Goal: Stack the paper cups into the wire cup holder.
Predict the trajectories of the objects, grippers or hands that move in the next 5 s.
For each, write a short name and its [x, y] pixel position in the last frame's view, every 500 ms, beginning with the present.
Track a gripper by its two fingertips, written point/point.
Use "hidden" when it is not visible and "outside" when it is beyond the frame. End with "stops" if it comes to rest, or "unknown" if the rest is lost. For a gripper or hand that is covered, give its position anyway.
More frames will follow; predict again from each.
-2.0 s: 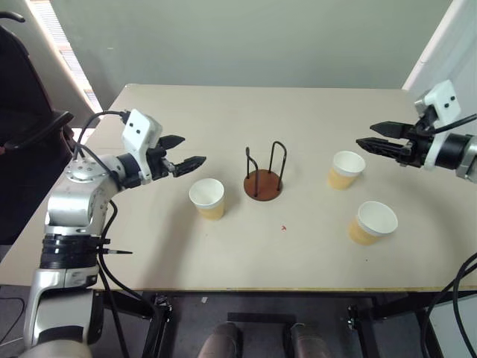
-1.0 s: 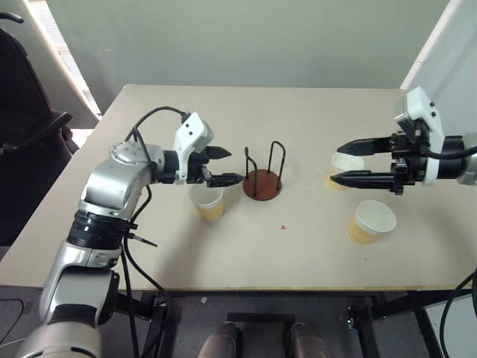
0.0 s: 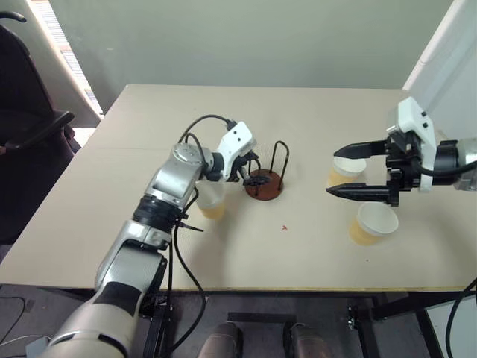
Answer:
wire cup holder with wooden base: [265, 175] [272, 175] [294, 204] [295, 213] stops
yellow and white paper cup: [346, 170] [346, 170] [346, 170] [346, 170] [346, 170] [346, 170] [346, 170] [339, 169] [323, 168] [307, 166] [299, 191]
left gripper: [271, 179]/[259, 157] [274, 173]/[271, 169] [295, 200]/[292, 195] [290, 219]/[288, 214] [277, 206]/[274, 182] [271, 192]/[265, 159] [260, 183]/[252, 151] [258, 185]/[250, 152] [255, 192]/[250, 159] [253, 198]/[250, 165] [253, 198]/[250, 164]
right gripper: [326, 189]/[332, 154] [341, 202]/[348, 167] [350, 199]/[359, 162] [350, 198]/[361, 161] [343, 182]/[353, 147] [337, 172]/[344, 139] [338, 183]/[342, 158] [334, 185]/[338, 166] [323, 184]/[326, 168] [311, 182]/[315, 170] [309, 198]/[304, 175]

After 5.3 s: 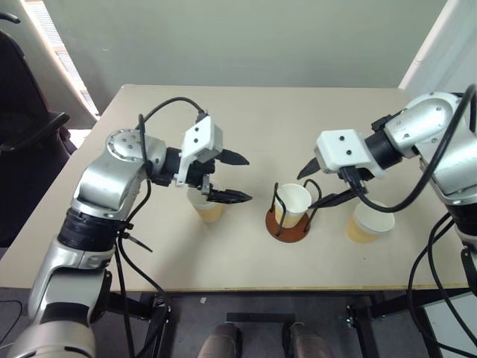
yellow and white paper cup: [208, 199] [208, 199] [208, 199] [207, 199] [220, 194] [253, 166] [287, 162] [302, 178] [304, 189] [303, 196] [301, 203]
left gripper: [253, 198]/[250, 164] [231, 207]/[229, 170] [210, 216]/[208, 180] [208, 216]/[205, 198] [222, 210]/[218, 200] [254, 184]/[247, 169] [285, 179]/[278, 162] [299, 194]/[294, 176] [298, 192]/[298, 170] [293, 180]/[299, 149] [288, 169]/[300, 129]
right gripper: [308, 207]/[297, 178] [336, 175]/[339, 137] [352, 158]/[363, 125] [349, 160]/[362, 127] [350, 163]/[362, 131] [348, 198]/[352, 159] [353, 214]/[354, 169] [365, 217]/[367, 170] [371, 221]/[374, 177] [372, 222]/[378, 182] [373, 223]/[382, 186]

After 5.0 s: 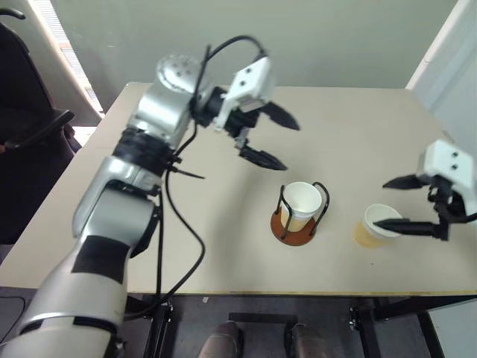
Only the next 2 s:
yellow and white paper cup: [378, 225] [378, 225] [377, 225] [383, 174] [349, 154]
left gripper: [288, 169]/[300, 129] [258, 182]/[263, 146] [246, 188]/[248, 154] [241, 197]/[244, 163] [237, 203]/[242, 167]
right gripper: [373, 223]/[382, 186] [368, 246]/[373, 210] [365, 246]/[370, 223] [372, 191]/[386, 178] [343, 173]/[357, 157]

